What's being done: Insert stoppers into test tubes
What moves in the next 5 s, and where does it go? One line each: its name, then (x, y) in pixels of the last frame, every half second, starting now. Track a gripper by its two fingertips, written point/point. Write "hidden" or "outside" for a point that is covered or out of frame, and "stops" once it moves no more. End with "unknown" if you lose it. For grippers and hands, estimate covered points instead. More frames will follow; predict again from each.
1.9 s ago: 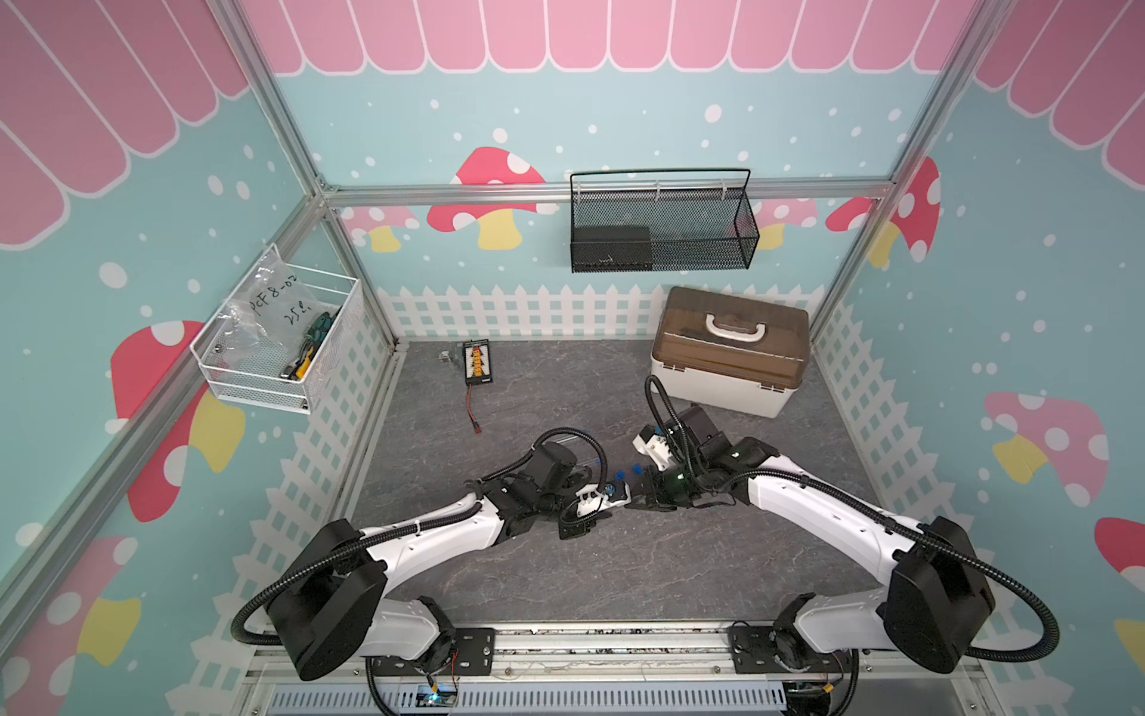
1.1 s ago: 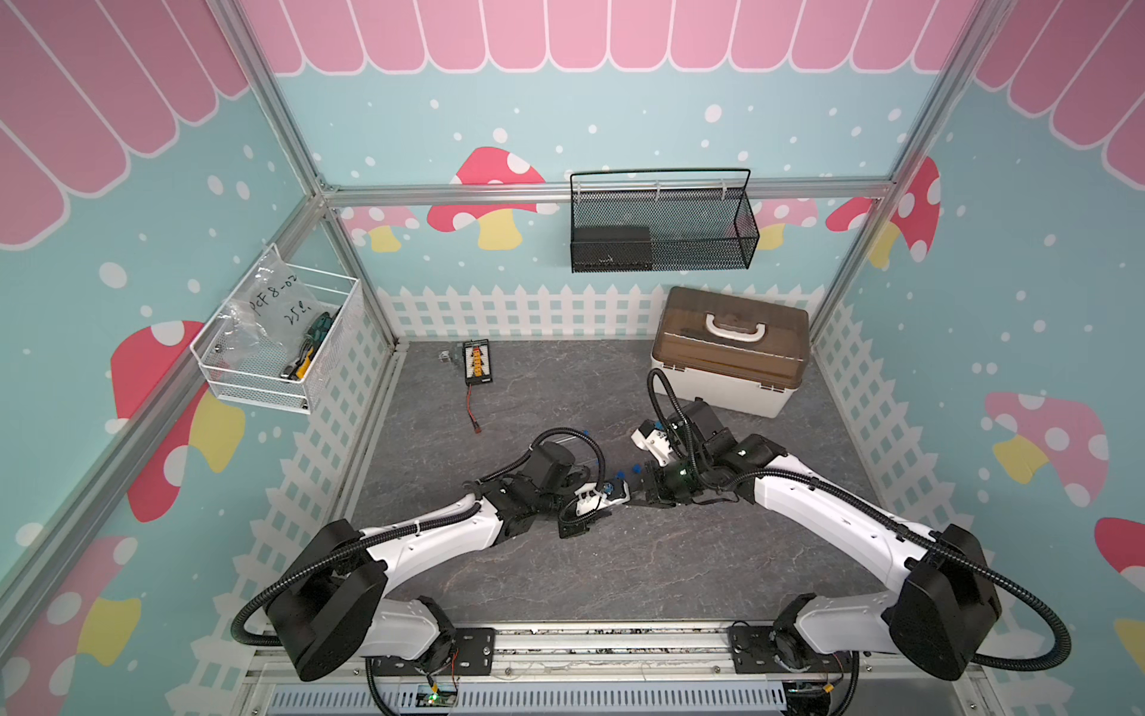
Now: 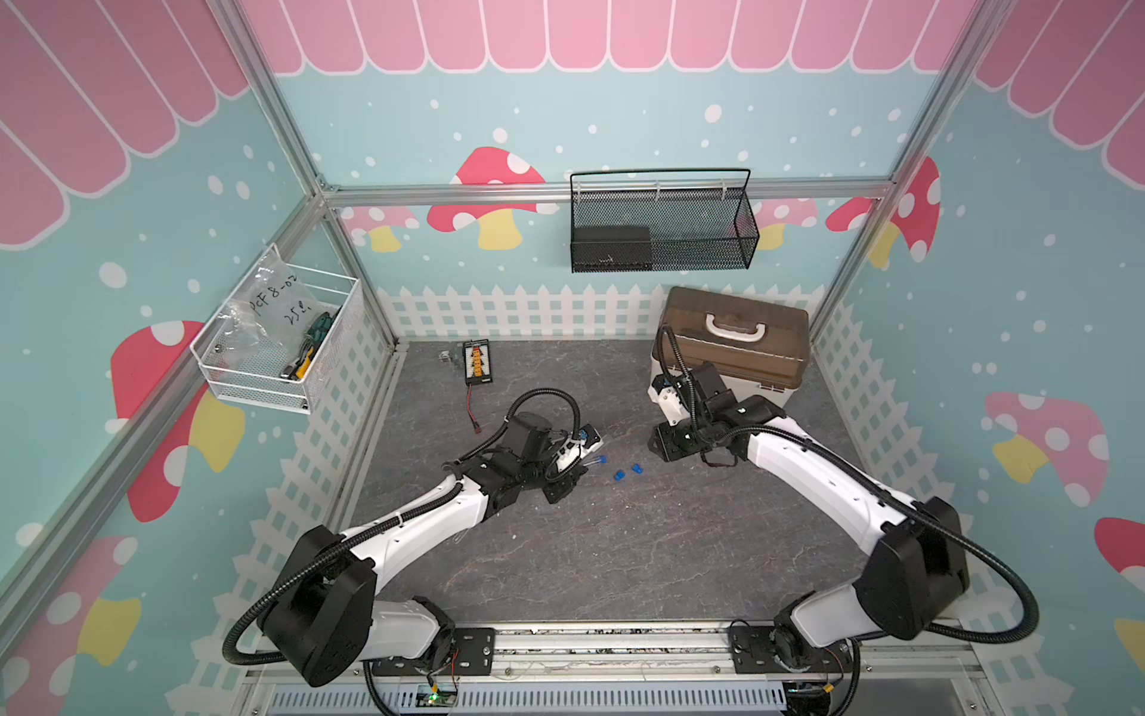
clear test tube: (580, 455) (575, 447) (572, 442) (568, 439) (564, 436) (561, 434) (560, 433) (559, 433) (557, 432) (551, 428) (539, 424)
blue stopper: (637, 469) (637, 469) hidden hidden hidden hidden (631, 510) stops
robot's left gripper: (582, 464)/(585, 469) (579, 458)/(583, 463) (578, 449)/(583, 454) (577, 446)/(581, 451) (571, 441)/(575, 446) (565, 441)/(569, 446) (559, 436)/(563, 441) (556, 435)/(560, 440) (553, 434)/(557, 439) (548, 430)/(552, 434) (537, 422)/(542, 426)
robot's right gripper: (650, 446)/(662, 442) (636, 466)/(649, 457) (632, 469)/(642, 462) (634, 470)/(641, 465) (642, 470)/(646, 468) (645, 497)/(649, 499) (632, 508)/(635, 512) (628, 504)/(636, 513) (644, 466)/(657, 473) (657, 476)/(664, 460) (641, 522)/(635, 499)

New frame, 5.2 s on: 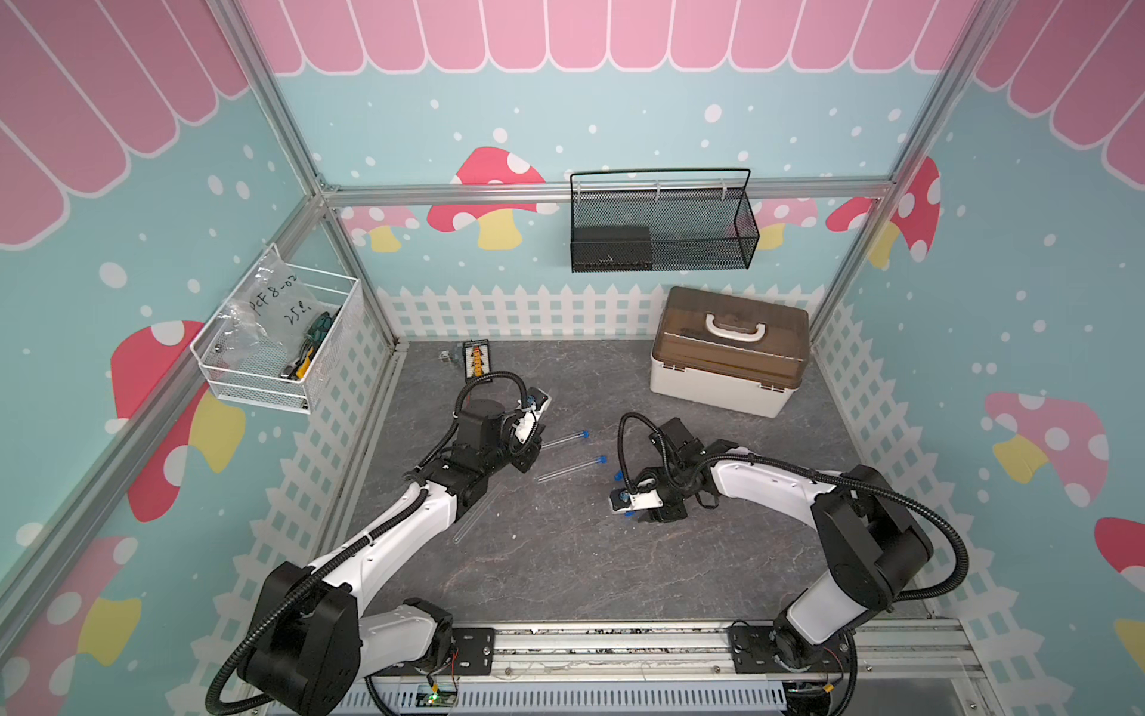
clear test tube: (533, 422) (533, 422) (533, 422) (533, 422) (534, 429) (555, 451) (584, 481) (591, 491) stops
robot's left gripper: (536, 423)/(542, 427) (538, 424)/(543, 428) (538, 424)/(543, 428) (538, 424)/(543, 428) (538, 427)/(543, 432) (555, 440)/(559, 446) (580, 476)/(581, 482) stops

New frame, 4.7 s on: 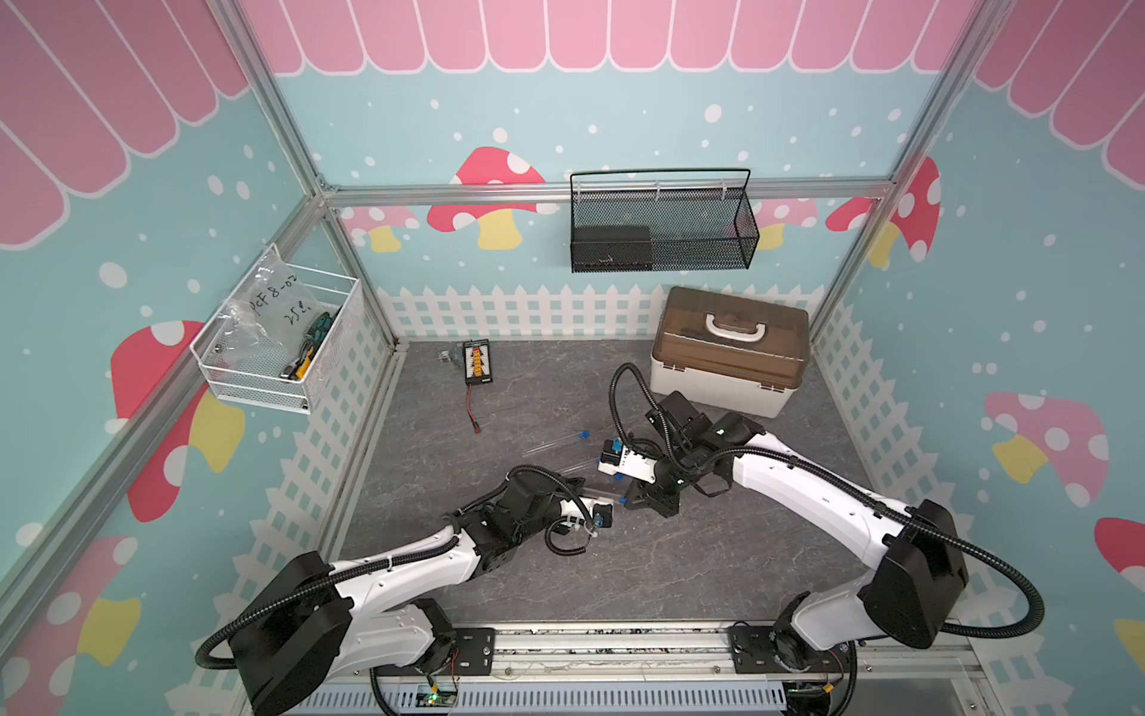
clear test tube: (594, 494) (594, 494) (594, 496) (594, 496) (595, 497) (612, 495) (621, 482) (624, 470) stops
blue stopper: (626, 499) (623, 501) hidden hidden hidden (651, 489) (642, 462) (638, 444) stops
robot's left gripper: (583, 481)/(583, 487) (580, 477)/(580, 483) (580, 479)/(580, 485) (583, 484)/(582, 490) (583, 487)/(582, 492) (609, 508)/(609, 515) (620, 487)/(623, 493) (629, 476)/(633, 481) stops
robot's right gripper: (628, 505)/(629, 502) (625, 503)/(626, 500) (623, 504)/(624, 501) (622, 505)/(624, 503) (619, 505)/(623, 500) (620, 431)/(633, 415) (653, 442)/(668, 443) (644, 431)/(656, 436) (638, 430)/(645, 435) stops

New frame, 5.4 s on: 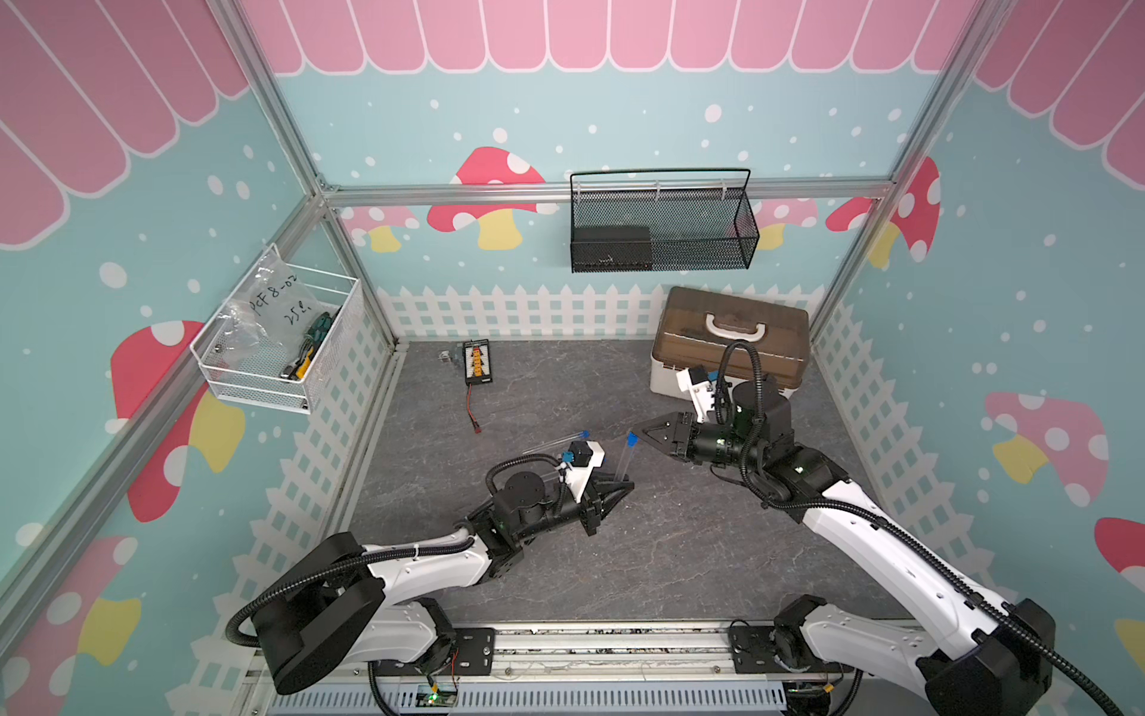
clear test tube: (623, 465) (623, 464) (618, 466) (584, 479) (576, 483) stops
blue stopper: (632, 439) (633, 435) (638, 442) (613, 463) (607, 470) stops
robot's left gripper: (629, 477)/(632, 482) (632, 472)/(635, 477) (622, 471)/(626, 477) (570, 480)/(573, 485) (564, 491)/(567, 496) (564, 489)/(566, 494) (563, 486)/(566, 492) (562, 482)/(566, 492) (561, 461)/(569, 474) (488, 477)/(506, 488) (478, 496)/(496, 507)
robot's right gripper: (634, 431)/(638, 433) (634, 424)/(638, 426) (649, 410)/(657, 415) (670, 434)/(682, 437) (674, 446)/(687, 449) (674, 451)/(687, 453) (674, 456)/(687, 459) stops

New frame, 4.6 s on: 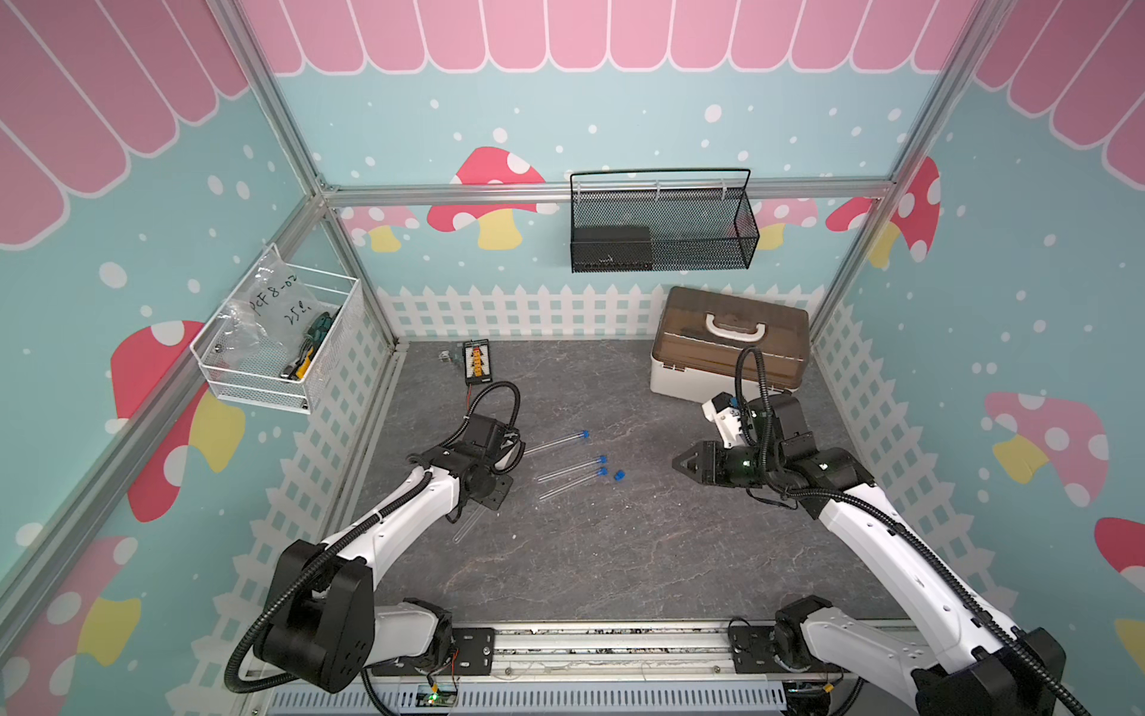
clear test tube: (474, 521) (474, 521) (474, 521) (475, 519) (481, 507) (511, 498) (554, 488) (577, 482) stops
robot's left gripper: (481, 480)/(499, 490) (477, 500)/(495, 511) (477, 503)/(489, 510) (479, 508)/(487, 512) (483, 504)/(488, 507) (512, 478)/(516, 481) (567, 483)/(569, 489) (585, 486)/(587, 491) stops
robot's right gripper: (674, 463)/(688, 465) (674, 465)/(688, 466) (674, 465)/(688, 466) (676, 466)/(689, 467) (676, 468)/(690, 470) (669, 471)/(682, 472) (632, 482)/(643, 470) (604, 474)/(613, 456) (590, 482)/(597, 466) (589, 475)/(593, 468) (589, 471)/(591, 466)

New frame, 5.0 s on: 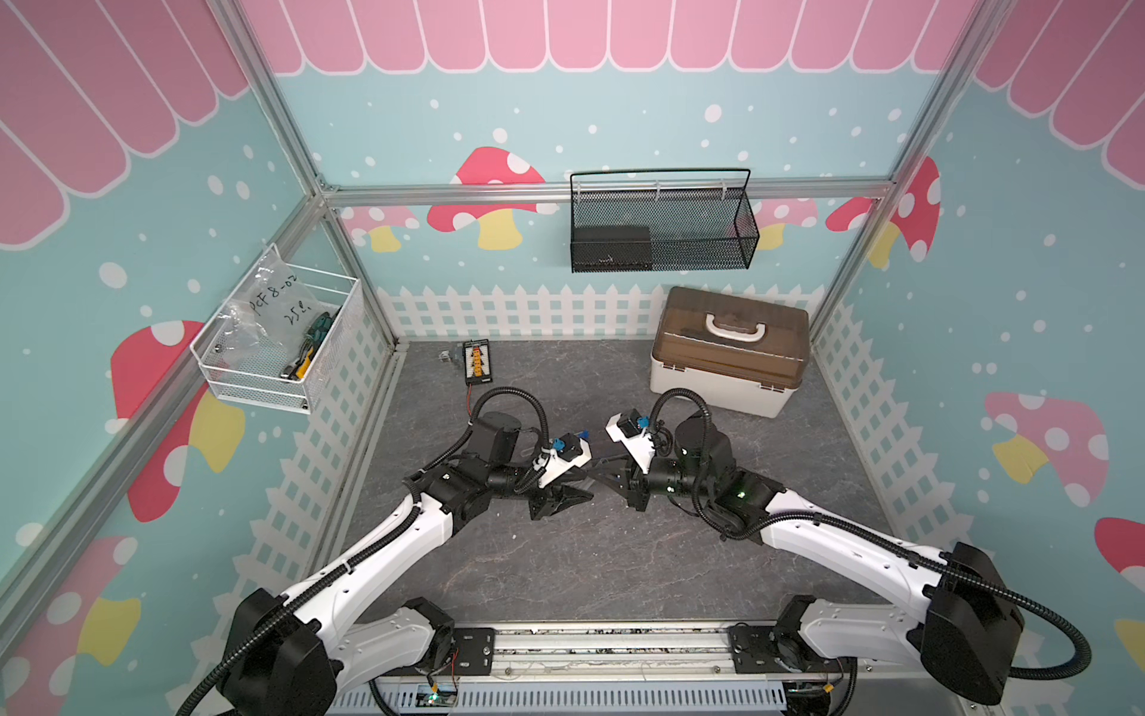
clear test tube: (581, 480) (578, 480) (576, 479) (575, 477) (578, 469) (551, 448) (542, 440) stops
robot's left gripper: (586, 477)/(591, 496) (579, 479)/(587, 506) (580, 473)/(587, 493) (582, 479)/(585, 485) (578, 475)/(580, 481) (541, 454)/(545, 458) stops
robot's right gripper: (589, 471)/(591, 466) (589, 460)/(592, 456) (589, 455)/(592, 452) (590, 455)/(593, 453) (603, 447)/(613, 438) (645, 448)/(656, 429) (636, 474)/(633, 455) (626, 483)/(621, 469) stops

